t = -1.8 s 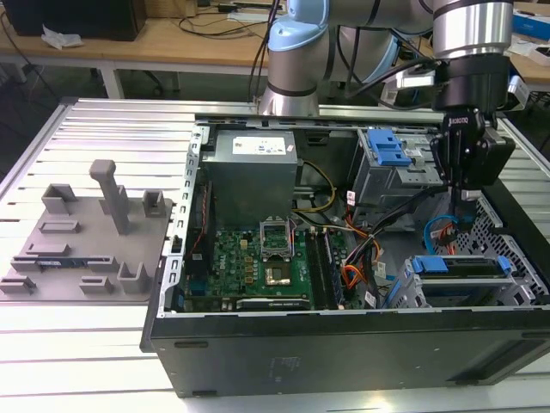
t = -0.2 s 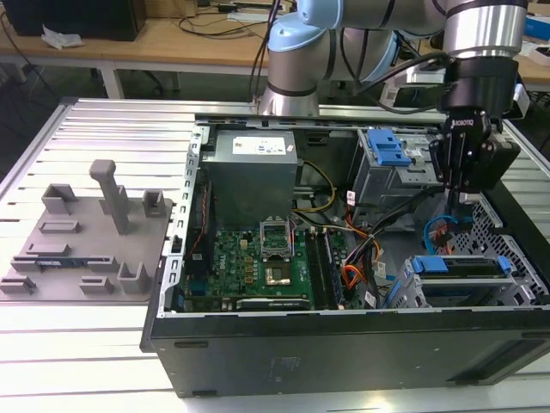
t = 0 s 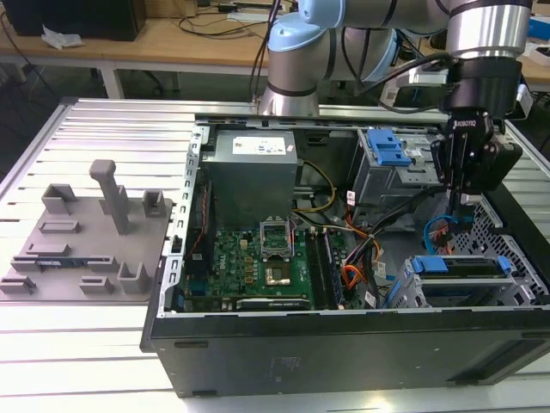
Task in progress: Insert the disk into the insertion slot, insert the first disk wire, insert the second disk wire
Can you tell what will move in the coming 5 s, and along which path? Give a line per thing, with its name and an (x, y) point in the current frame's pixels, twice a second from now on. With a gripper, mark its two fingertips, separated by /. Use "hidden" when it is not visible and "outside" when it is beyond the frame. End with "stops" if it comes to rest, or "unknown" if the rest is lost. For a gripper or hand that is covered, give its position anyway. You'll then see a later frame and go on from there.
gripper: (458, 222)/(461, 224) (451, 213)/(454, 215) (456, 206)/(459, 208) (459, 210)/(462, 212) (459, 213)/(462, 216) (461, 217)/(464, 220) (462, 215)/(465, 218) (469, 215)/(472, 218) (475, 224)/(478, 227) stops

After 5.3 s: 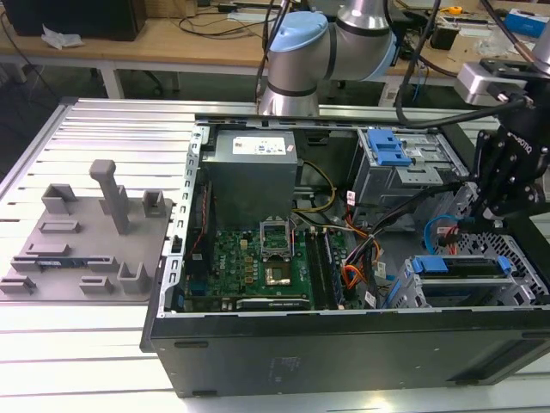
gripper: (476, 223)/(478, 227) (480, 223)/(482, 227) (480, 226)/(482, 230) (483, 232)/(485, 236) (484, 234)/(486, 238) (485, 236)/(488, 241) (486, 237)/(488, 241) (486, 238)/(488, 242) (487, 240)/(490, 244) stops

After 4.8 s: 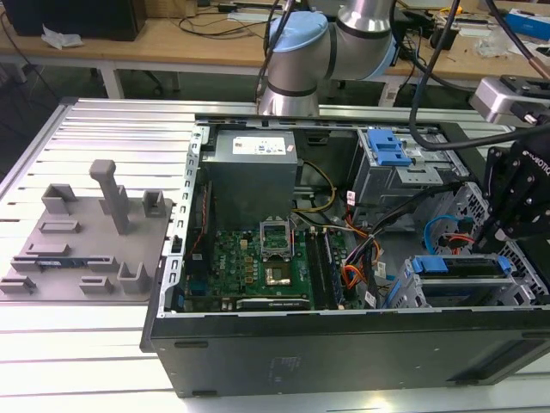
gripper: (487, 243)/(489, 248) (487, 244)/(489, 248) (487, 245)/(489, 249) (486, 246)/(489, 250) (486, 246)/(489, 251) (486, 247)/(489, 252) (486, 248)/(489, 253) (485, 249)/(488, 254) (485, 250)/(487, 255) (483, 252)/(486, 257) (481, 254)/(484, 259)

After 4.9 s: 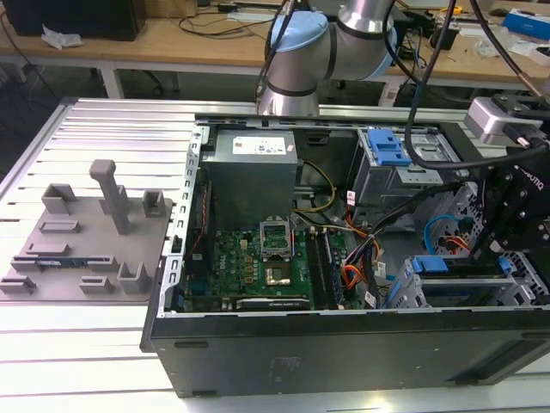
gripper: (482, 254)/(484, 258) (477, 255)/(482, 262) (479, 237)/(493, 259) (487, 221)/(503, 243) (487, 221)/(503, 243) (487, 222)/(503, 243) (487, 222)/(503, 243) (485, 219)/(501, 240) (480, 214)/(497, 232) stops

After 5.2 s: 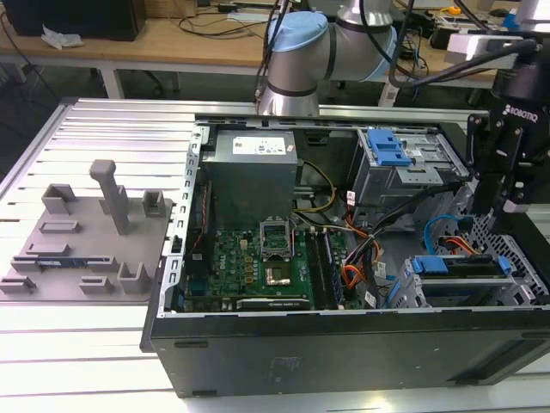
gripper: (479, 212)/(499, 228) (468, 207)/(486, 222) (462, 211)/(481, 225) (465, 213)/(485, 226) (462, 216)/(475, 226) (461, 217)/(475, 227) (462, 218)/(476, 228) (462, 219)/(476, 229) (462, 220)/(475, 229) (464, 222)/(473, 228) (462, 224)/(471, 230)

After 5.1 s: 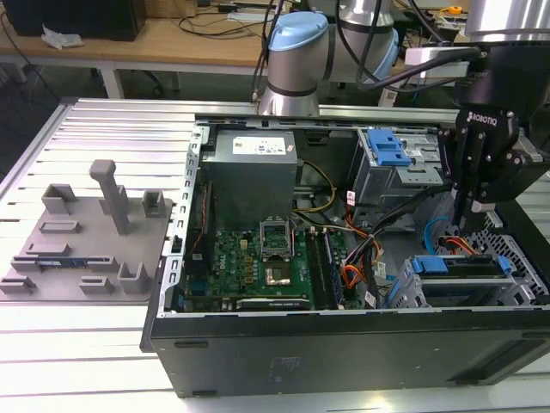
gripper: (462, 224)/(471, 230) (464, 226)/(467, 228) (467, 226)/(471, 228) (476, 226)/(480, 228) (468, 220)/(471, 223) (469, 227)/(472, 230) (472, 236)/(475, 240) (472, 239)/(475, 243) stops

